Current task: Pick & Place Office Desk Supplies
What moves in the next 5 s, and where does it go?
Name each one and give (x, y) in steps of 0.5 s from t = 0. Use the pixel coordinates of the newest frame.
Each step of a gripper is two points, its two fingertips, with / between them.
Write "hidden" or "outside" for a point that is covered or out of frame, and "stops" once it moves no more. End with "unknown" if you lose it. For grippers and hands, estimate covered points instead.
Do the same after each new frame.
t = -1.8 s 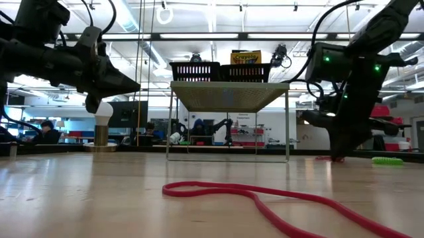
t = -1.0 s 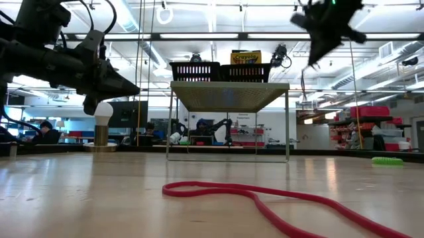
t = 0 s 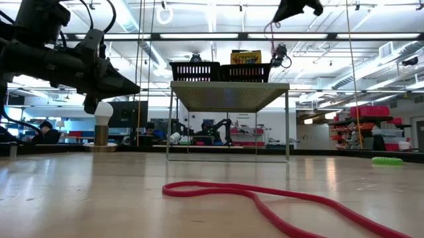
thin red rubber band: (272, 36) (241, 52) hidden hidden hidden hidden hidden hidden hidden hidden hidden
robot's right gripper: (275, 20)/(275, 20) (245, 36)/(245, 36) (226, 63)/(226, 63) (226, 65)/(231, 68) (243, 29)/(245, 31) (248, 6)/(248, 7) (331, 13)/(332, 13) outside outside/(423, 92) outside outside

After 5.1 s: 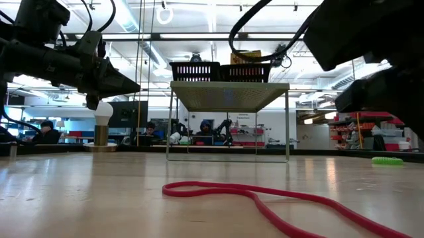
blue coil keychain: hidden hidden hidden hidden hidden hidden (405, 200) (410, 203) (417, 206) (413, 201) (332, 179)
robot's right gripper: outside outside outside outside outside (265, 64)/(265, 64) (192, 127)/(193, 127) (364, 103)/(363, 119) (422, 215)/(409, 211) (397, 187)/(381, 187) outside/(408, 205)

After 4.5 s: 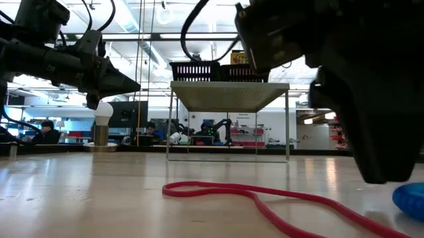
blue coil keychain: (413, 201) (332, 179) (250, 156) (184, 142) (185, 158) (189, 163) stops
robot's left gripper: (140, 88)/(140, 87) (140, 88)/(140, 87) (140, 88)/(140, 87) (140, 89)/(140, 88) (140, 89)/(140, 88) (140, 88)/(140, 87) (143, 74)/(143, 73) (163, 15)/(163, 14) (169, 95)/(170, 87) (191, 154)/(190, 155) (183, 158)/(183, 159)
robot's right gripper: (397, 187)/(381, 187) outside/(408, 205) (273, 124)/(274, 126) (201, 122)/(202, 122) (197, 134)/(209, 138) (234, 70)/(235, 71) (293, 52)/(293, 53) (319, 55)/(319, 55) stops

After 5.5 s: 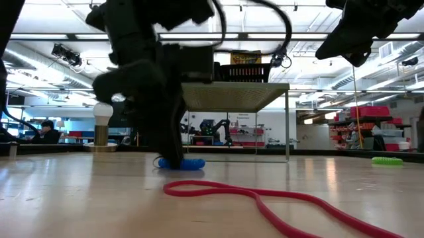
blue coil keychain: (182, 164) (176, 120) (183, 52) (185, 48) hidden hidden hidden hidden hidden hidden hidden
robot's left gripper: (180, 161)/(177, 163) (172, 139)/(171, 139) (183, 23)/(183, 22) (196, 45)/(197, 45) (197, 69)/(201, 66) (188, 54)/(193, 49) (173, 43)/(173, 42) (144, 74)/(144, 73) (145, 77)/(144, 77) stops
robot's right gripper: (318, 58)/(318, 58) (315, 58)/(315, 58) (315, 57)/(315, 58) (308, 54)/(308, 54) (302, 53)/(302, 53) (299, 56)/(299, 56) (294, 60)/(295, 60) (278, 74)/(278, 74) (261, 120)/(268, 127) (252, 184)/(261, 183) (251, 196)/(261, 195)

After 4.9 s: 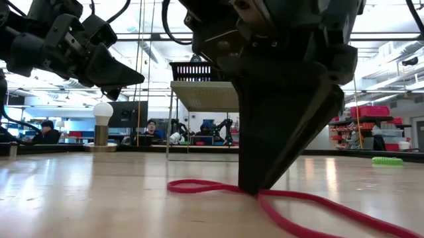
large red rubber band: (289, 206) (290, 202) (258, 117) (257, 11) (234, 40) (224, 49) hidden hidden hidden hidden hidden
robot's left gripper: (143, 79)/(143, 79) (145, 81)/(144, 80) (145, 82)/(145, 82) (144, 96)/(144, 95) (144, 102)/(144, 102) stops
robot's right gripper: (253, 197)/(263, 195) (252, 194)/(254, 194) (243, 120)/(244, 120) outside outside (224, 30)/(224, 30) (216, 79)/(216, 79) (222, 81)/(224, 81) (228, 60)/(232, 60) (242, 44)/(242, 45) (266, 22)/(266, 23)

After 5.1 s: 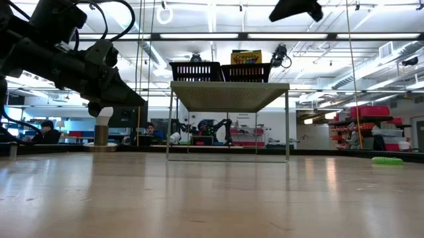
robot's left gripper: (144, 103)/(144, 102) (144, 103)/(144, 102) (144, 102)/(144, 102) (144, 102)/(144, 101) (146, 97)/(146, 97) (147, 95)/(147, 94) (147, 94)/(147, 93) (155, 50)/(154, 44) (180, 12)/outside outside outside
robot's right gripper: (270, 20)/(270, 21) (298, 34)/(298, 35) (329, 92)/(329, 93) (364, 135)/(368, 136) (366, 141)/(381, 142) (375, 165)/(387, 166) (356, 137)/(357, 137) (273, 9)/(274, 12) outside outside outside

